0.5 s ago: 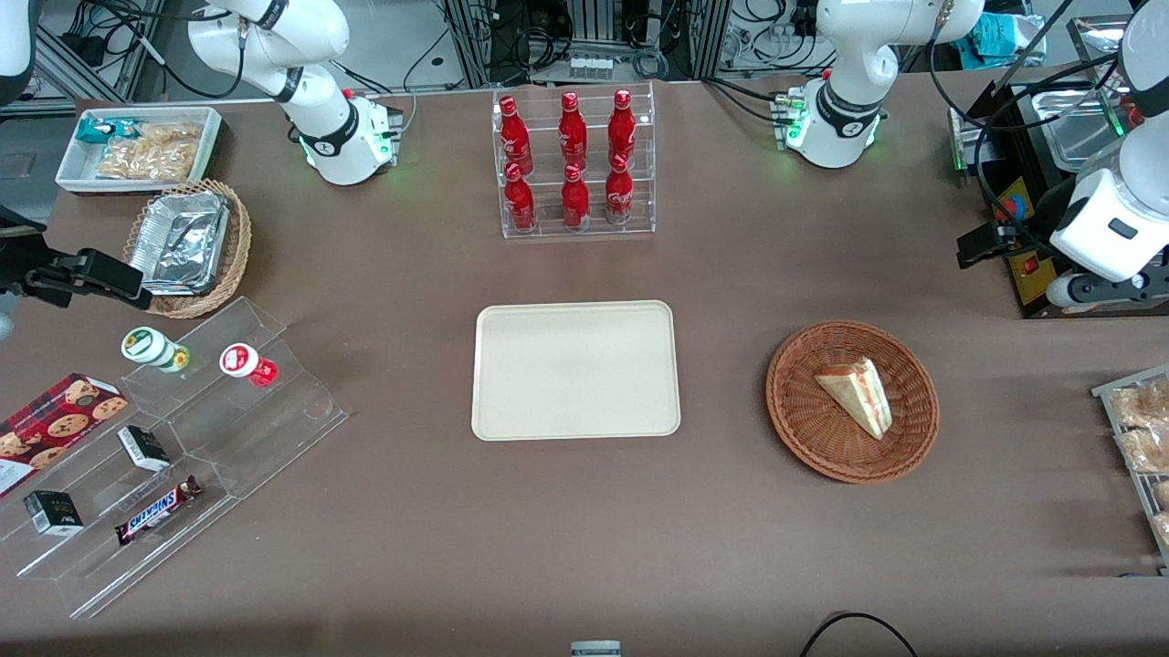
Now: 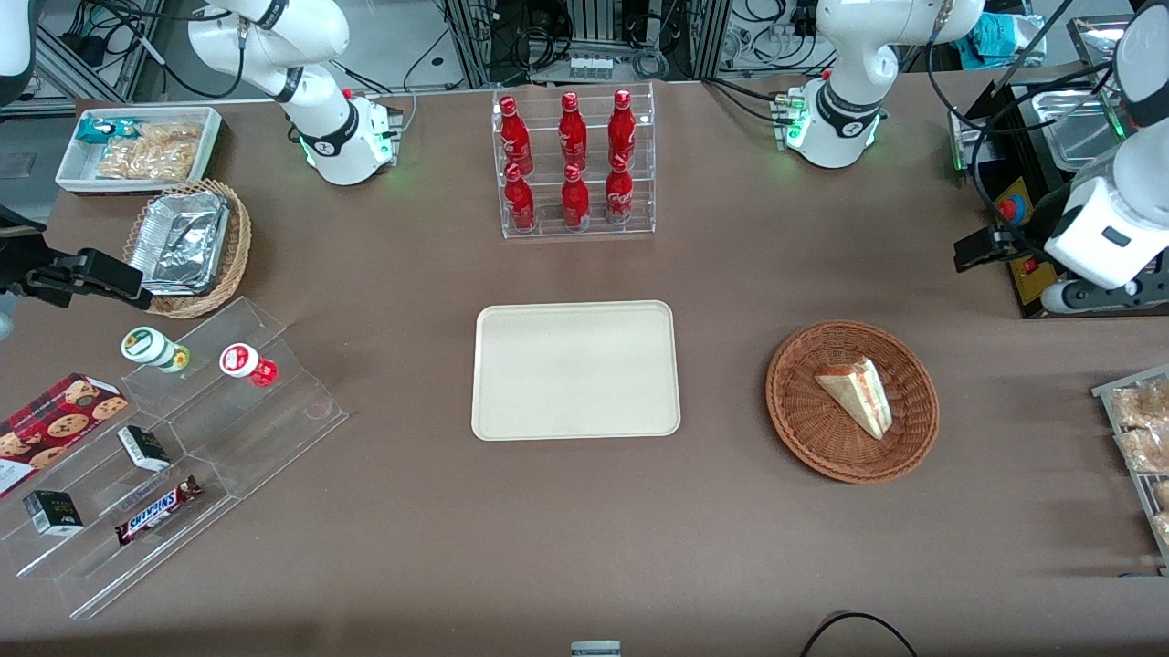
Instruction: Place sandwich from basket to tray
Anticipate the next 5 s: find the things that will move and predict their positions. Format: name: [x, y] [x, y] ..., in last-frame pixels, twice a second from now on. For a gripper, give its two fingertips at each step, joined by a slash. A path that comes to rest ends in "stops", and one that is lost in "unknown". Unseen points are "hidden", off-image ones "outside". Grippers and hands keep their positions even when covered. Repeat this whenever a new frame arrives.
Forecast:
triangular sandwich: [859, 396] [859, 396] [859, 396] [859, 396] [859, 396] [859, 396] [855, 397] [812, 394] [705, 387] [606, 380] [584, 370]
gripper: [959, 266]/[1030, 257] [888, 326]/[950, 322] [864, 362]/[917, 350] [859, 386]/[896, 352] [849, 391]/[882, 357] [840, 390]/[868, 361] [855, 389]/[862, 382] [814, 374]/[821, 371] [702, 367]/[709, 366] [606, 354]/[614, 354] [583, 344]/[591, 344]

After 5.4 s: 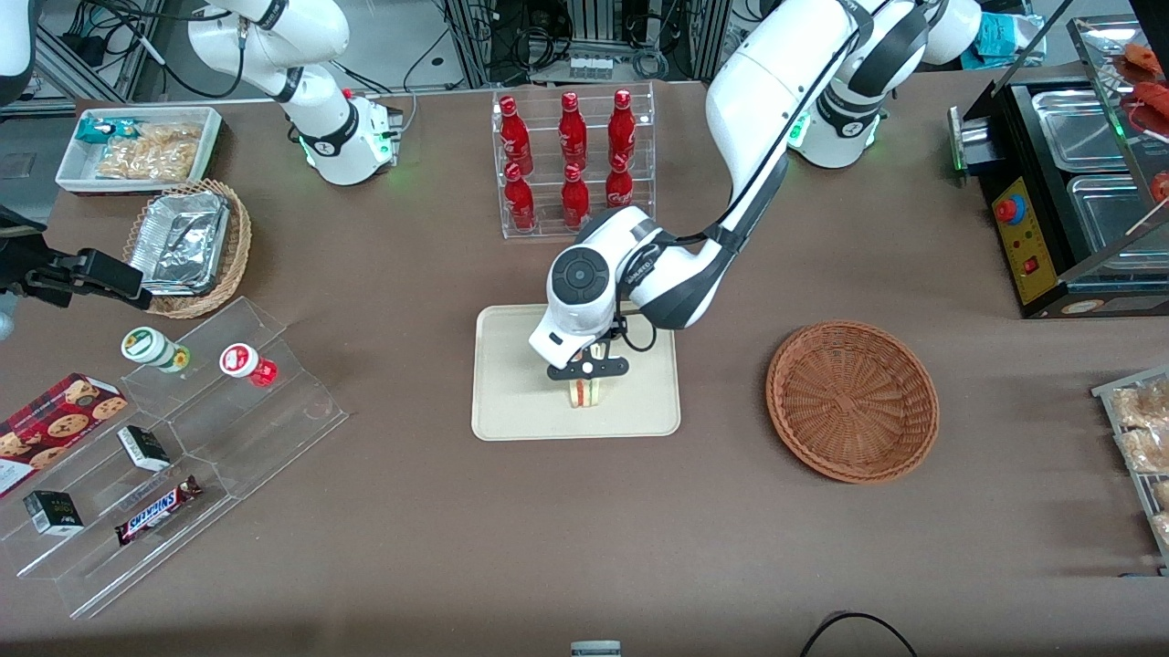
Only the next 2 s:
gripper: [574, 343]/[597, 341] [572, 353]/[623, 349] [652, 357]/[708, 342] [784, 330]/[845, 321] [881, 274]/[948, 271]

